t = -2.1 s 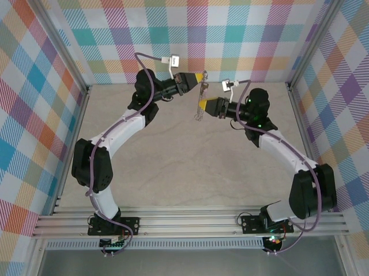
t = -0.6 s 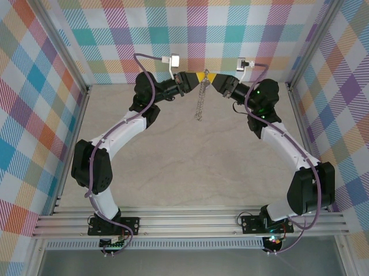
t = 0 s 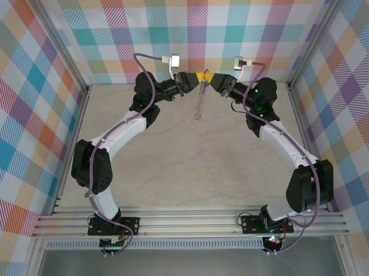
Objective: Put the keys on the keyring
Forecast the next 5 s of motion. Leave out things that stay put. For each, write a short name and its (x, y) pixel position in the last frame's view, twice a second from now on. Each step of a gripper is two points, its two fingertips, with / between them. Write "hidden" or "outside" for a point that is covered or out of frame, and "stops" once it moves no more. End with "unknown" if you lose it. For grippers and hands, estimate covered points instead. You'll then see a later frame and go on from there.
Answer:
metal key organizer with rings: (201, 98) (204, 99) (202, 99) (201, 99) (201, 99) (201, 99) (201, 101) (201, 106) (200, 110) (200, 113) (201, 113)
key with lilac tag: (205, 84) (207, 84) (206, 84) (205, 85) (206, 85) (206, 85) (207, 85) (207, 92) (207, 100) stops
robot's left gripper: (205, 75)/(205, 75) (205, 75)/(205, 75) (205, 75)/(205, 75) (205, 74)/(205, 74) (205, 74)/(205, 74) (205, 74)/(205, 75) (204, 75)/(205, 76) (197, 74)/(200, 77) (198, 82)/(199, 85) (199, 87)/(201, 90) (201, 89)/(202, 91)
robot's right gripper: (206, 75)/(207, 75) (212, 74)/(213, 74) (208, 75)/(210, 75) (207, 76)/(208, 76) (207, 75)/(207, 75) (207, 74)/(207, 74) (207, 75)/(207, 75) (208, 87)/(208, 87) (207, 91)/(207, 91) stops

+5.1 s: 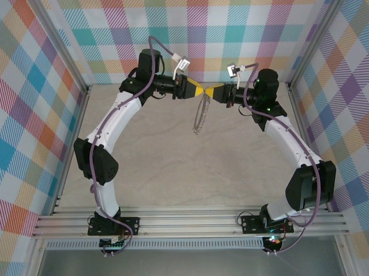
metal key organizer with rings: (202, 113) (202, 113) (204, 109) (205, 105) (206, 103) (205, 103) (205, 103) (202, 103) (200, 100) (202, 96) (206, 98)
key with lilac tag: (207, 101) (206, 99) (207, 94) (208, 89) (209, 86) (209, 86) (209, 86) (208, 85) (208, 85) (211, 85) (211, 86)
robot's left gripper: (202, 89)/(203, 91) (204, 91)/(204, 92) (208, 91)/(208, 91) (207, 87)/(207, 87) (206, 79)/(206, 79) stops
robot's right gripper: (207, 90)/(207, 90) (207, 90)/(207, 90) (210, 89)/(211, 88) (222, 88)/(225, 86) (218, 91)/(222, 90) (208, 90)/(213, 87) (204, 91)/(208, 89) (203, 92)/(204, 92) (199, 97)/(200, 96) (199, 98)/(200, 97) (202, 111)/(208, 107)

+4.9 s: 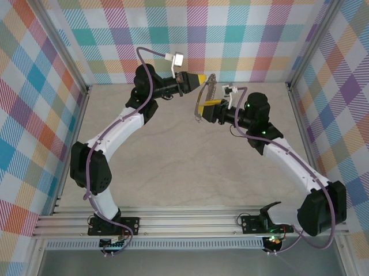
metal key organizer with rings: (206, 98) (205, 101) (205, 103) (204, 106) (205, 106) (207, 106) (209, 105) stops
key with lilac tag: (212, 85) (210, 88) (208, 91) (206, 94) (208, 94) (210, 93) (211, 92) (212, 89) stops
robot's right gripper: (199, 107)/(205, 104) (209, 113)/(216, 110) (217, 104)/(225, 105) (220, 97)/(227, 99) (218, 96)/(226, 99) (218, 96)/(226, 99) (218, 93)/(225, 95) (218, 82)/(224, 83) (218, 77)/(221, 78) (218, 75)/(220, 76) (217, 75)/(219, 75)

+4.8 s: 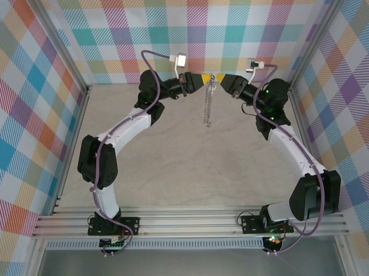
metal key organizer with rings: (209, 103) (209, 103) (210, 103) (212, 103) (210, 103) (208, 104) (209, 106) (208, 109) stops
key with lilac tag: (213, 87) (212, 88) (212, 88) (212, 87) (212, 88) (212, 89) (213, 97) (212, 97) (211, 100) stops
robot's left gripper: (210, 77)/(210, 77) (210, 77)/(210, 77) (210, 76)/(210, 76) (211, 76)/(211, 76) (211, 77)/(211, 77) (211, 77)/(212, 78) (204, 70)/(206, 74) (204, 79)/(205, 83) (206, 84)/(207, 87) (210, 86)/(210, 88) (211, 88)/(211, 89)
robot's right gripper: (218, 75)/(220, 76) (214, 74)/(216, 74) (213, 77)/(214, 77) (212, 79)/(213, 79) (213, 79)/(213, 79) (213, 81)/(213, 81) (214, 83)/(214, 83) (212, 91)/(212, 91) stops

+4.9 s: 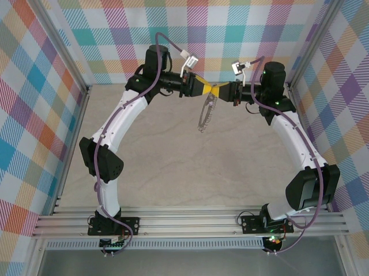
metal key organizer with rings: (208, 112) (208, 113) (212, 111) (210, 100) (208, 97) (208, 99) (211, 102) (209, 101) (211, 104) stops
key with lilac tag: (211, 102) (211, 101) (213, 98) (213, 85) (216, 84) (215, 82) (216, 83) (219, 86) stops
robot's left gripper: (211, 88)/(211, 89) (211, 89)/(211, 89) (212, 88)/(212, 88) (212, 74)/(212, 74) (212, 74)/(212, 74) (213, 75)/(213, 75) (213, 75)/(213, 75) (214, 78)/(214, 78) (213, 79)/(213, 79) (214, 82)/(214, 82) (214, 83)/(215, 83)
robot's right gripper: (212, 90)/(212, 90) (212, 90)/(212, 90) (228, 89)/(232, 87) (213, 98)/(218, 97) (212, 93)/(217, 91) (211, 88)/(215, 86) (212, 88)/(212, 88) (216, 91)/(217, 91) (216, 89)/(216, 89) (216, 89)/(216, 88) (219, 90)/(219, 90)

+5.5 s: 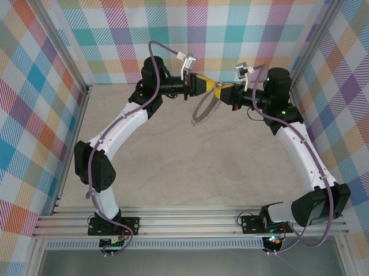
metal key organizer with rings: (208, 106) (217, 106) (217, 106) (209, 106) (206, 102) (199, 113) (192, 126) (193, 133) stops
key with lilac tag: (219, 85) (222, 84) (222, 84) (218, 92) (212, 94) (208, 114) (205, 137) (198, 147) stops
robot's left gripper: (214, 84)/(214, 84) (215, 84)/(215, 84) (213, 81)/(215, 85) (190, 78)/(196, 80) (177, 80)/(184, 82) (176, 85)/(183, 86) (176, 90)/(183, 91) (167, 97)/(182, 97) (134, 107)/(156, 108) (116, 136)/(136, 135) (120, 139)/(139, 138)
robot's right gripper: (215, 91)/(215, 91) (220, 89)/(220, 89) (220, 90)/(220, 90) (215, 94)/(216, 94) (209, 94)/(209, 94) (205, 126)/(205, 126) (202, 138)/(202, 139) (206, 137)/(218, 139) (238, 115)/(256, 121) (254, 129)/(274, 133) (244, 134)/(263, 135)

